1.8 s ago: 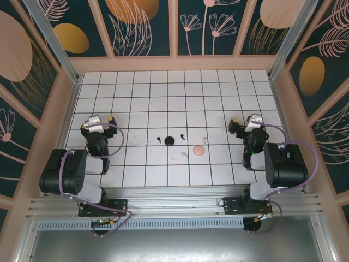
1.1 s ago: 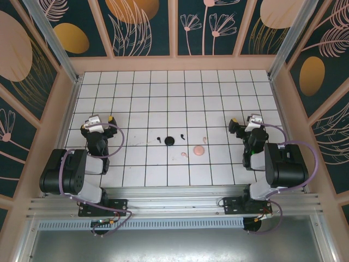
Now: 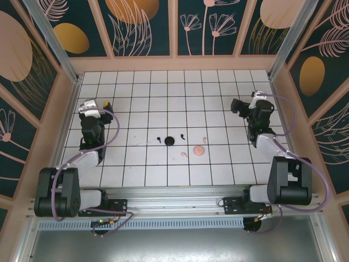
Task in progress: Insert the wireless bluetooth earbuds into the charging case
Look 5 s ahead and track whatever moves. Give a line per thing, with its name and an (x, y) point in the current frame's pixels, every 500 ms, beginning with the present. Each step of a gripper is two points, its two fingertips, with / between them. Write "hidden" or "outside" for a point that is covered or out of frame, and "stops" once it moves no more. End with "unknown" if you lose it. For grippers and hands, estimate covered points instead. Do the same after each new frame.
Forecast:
pink round charging case: (199, 150) (199, 150) (199, 150) (199, 150) (199, 150) (199, 150) (199, 150) hidden hidden (182, 127) (177, 127)
robot's left gripper: (88, 107)/(105, 103) (118, 109)/(130, 110) (142, 128)/(151, 129) (143, 133)/(152, 134) (143, 134)/(152, 135) (143, 134)/(151, 135) (143, 134)/(151, 135) (143, 134)/(151, 135) (155, 128)/(161, 129) (168, 122)/(173, 124) (171, 123)/(176, 125)
robot's right gripper: (237, 100)/(255, 104) (204, 126)/(219, 123) (195, 142)/(205, 135) (192, 151)/(200, 142) (194, 153)/(202, 144) (194, 153)/(202, 144) (196, 153)/(204, 145) (199, 151)/(205, 145) (190, 136)/(196, 129) (179, 130)/(184, 122) (173, 131)/(177, 122)

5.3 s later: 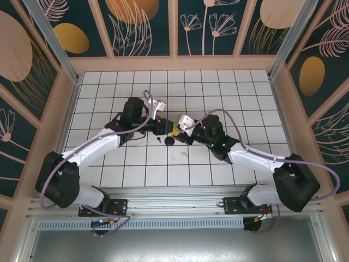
pink round charging case: (176, 128) (176, 128) (176, 128) (175, 132) (175, 132) (174, 132) (174, 133) (182, 129) (185, 124) (183, 124) (182, 124)
robot's left gripper: (172, 124)/(176, 126) (174, 126)/(177, 127) (174, 127)/(176, 128) (173, 131)/(174, 134) (174, 132)/(174, 135) (173, 133)/(174, 136) (173, 131)/(174, 137) (175, 124)/(177, 135) (177, 121)/(179, 132) stops
robot's right gripper: (172, 131)/(177, 122) (172, 130)/(177, 121) (179, 135)/(184, 121) (183, 131)/(185, 120) (180, 133)/(179, 125) (178, 136)/(177, 131) (177, 135)/(177, 132) (190, 129)/(190, 127) (189, 126)/(189, 123) (186, 126)/(186, 123) (185, 126)/(185, 123)

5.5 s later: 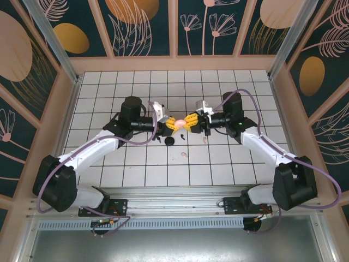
robot's left gripper: (178, 125)/(178, 128) (174, 124)/(174, 126) (172, 126)/(173, 129) (173, 127)/(173, 130) (174, 124)/(176, 134) (177, 122)/(178, 131) (177, 123)/(178, 130) (177, 125)/(178, 128) (176, 126)/(177, 129) (176, 127)/(176, 130) (174, 132)/(175, 134)
robot's right gripper: (184, 126)/(184, 123) (181, 129)/(182, 120) (177, 129)/(177, 120) (176, 129)/(176, 124) (183, 126)/(183, 123) (183, 125)/(182, 121) (182, 125)/(181, 122) (181, 126)/(180, 120) (182, 121)/(182, 113) (187, 115)/(188, 108) (199, 117)/(204, 115)

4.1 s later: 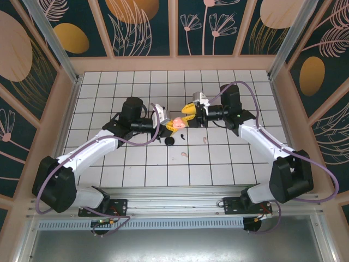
pink round charging case: (179, 123) (177, 125) (176, 127) stops
robot's left gripper: (176, 126)/(177, 129) (176, 128)/(176, 131) (173, 133)/(174, 135) stops
robot's right gripper: (182, 119)/(182, 112) (189, 112)/(191, 106) (200, 122)/(205, 121) (202, 132)/(208, 132) (202, 136)/(207, 136) (203, 138)/(207, 137) (203, 138)/(207, 138) (204, 138)/(207, 138) stops

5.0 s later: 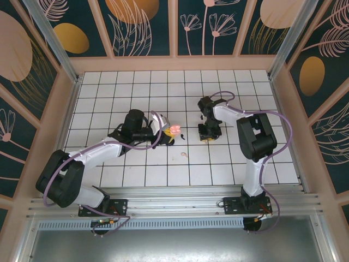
pink round charging case: (175, 129) (175, 129) (175, 128) (175, 123) (177, 115) (178, 112) stops
pink earbud: (205, 141) (205, 141) (205, 140) hidden hidden hidden (182, 107) (181, 108) (181, 109) (181, 110) (190, 128)
robot's left gripper: (173, 133)/(174, 136) (172, 134)/(173, 136) (172, 133)/(173, 135) (174, 126)/(175, 128) (176, 120)/(177, 122) (177, 116)/(178, 118) stops
robot's right gripper: (204, 140)/(209, 140) (204, 140)/(208, 140) (205, 137)/(207, 137) (201, 124)/(204, 124) (196, 105)/(198, 105) (190, 101)/(192, 101) (184, 104)/(186, 103) (182, 106)/(184, 105) (183, 107)/(184, 106) stops

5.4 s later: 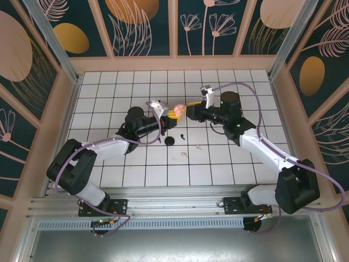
pink round charging case: (179, 110) (179, 111) (177, 112) (176, 113) (176, 113) (176, 114) (177, 116) (178, 118) (181, 118) stops
robot's left gripper: (179, 114)/(180, 117) (178, 115)/(179, 117) (176, 116)/(178, 118) (175, 117)/(177, 119) (175, 117)/(177, 119) (175, 118)/(176, 120) (175, 118)/(176, 119) (177, 122)/(178, 124) (180, 123)/(181, 125) stops
robot's right gripper: (184, 108)/(189, 105) (196, 119)/(202, 119) (202, 140)/(208, 141) (201, 142)/(206, 143) (202, 144)/(207, 144) (202, 144)/(206, 144) (202, 144)/(206, 144) (199, 126)/(203, 126) (195, 114)/(198, 115) (187, 111)/(190, 111) (184, 113)/(187, 113)

